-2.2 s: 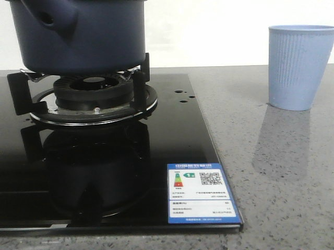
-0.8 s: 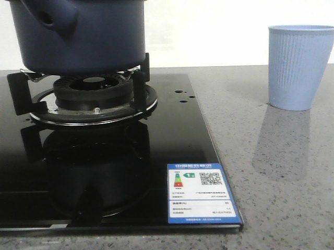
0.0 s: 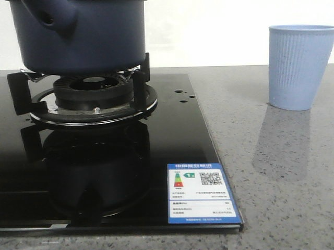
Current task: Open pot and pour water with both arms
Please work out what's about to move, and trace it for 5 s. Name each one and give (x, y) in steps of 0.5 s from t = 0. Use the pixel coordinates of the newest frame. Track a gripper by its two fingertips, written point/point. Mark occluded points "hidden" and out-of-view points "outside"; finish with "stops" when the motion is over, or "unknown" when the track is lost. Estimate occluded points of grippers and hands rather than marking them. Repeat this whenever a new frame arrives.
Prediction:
black robot gripper: outside outside outside outside outside outside outside outside outside (301, 57)/(333, 52) (287, 67)/(328, 61)

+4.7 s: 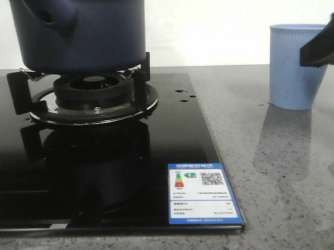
light blue ribbed cup: (299, 67) (299, 67) (295, 65) (295, 65) (293, 58) (274, 27) (243, 4) hidden hidden hidden hidden
black robot gripper: (301, 57)/(333, 52) (277, 73)/(324, 67) (262, 72)/(311, 66) (261, 77)/(309, 70) (261, 68)/(308, 63) (251, 43)/(300, 37) outside outside outside outside outside

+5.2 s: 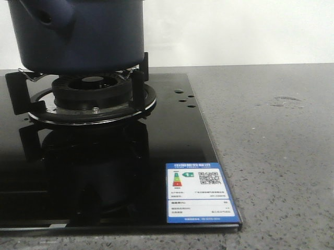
light blue ribbed cup: hidden hidden hidden hidden hidden hidden hidden hidden (319, 58) (318, 65) (320, 67)
black robot gripper: outside outside outside outside outside outside outside outside (294, 73)/(331, 66) (293, 81)/(332, 74) (296, 89)/(333, 81)

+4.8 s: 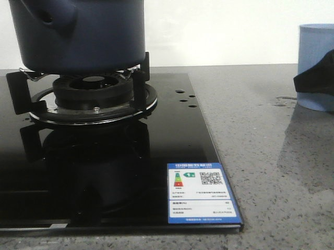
black robot gripper: (295, 84)/(333, 77) (299, 95)/(333, 86) outside outside outside outside outside outside outside outside outside

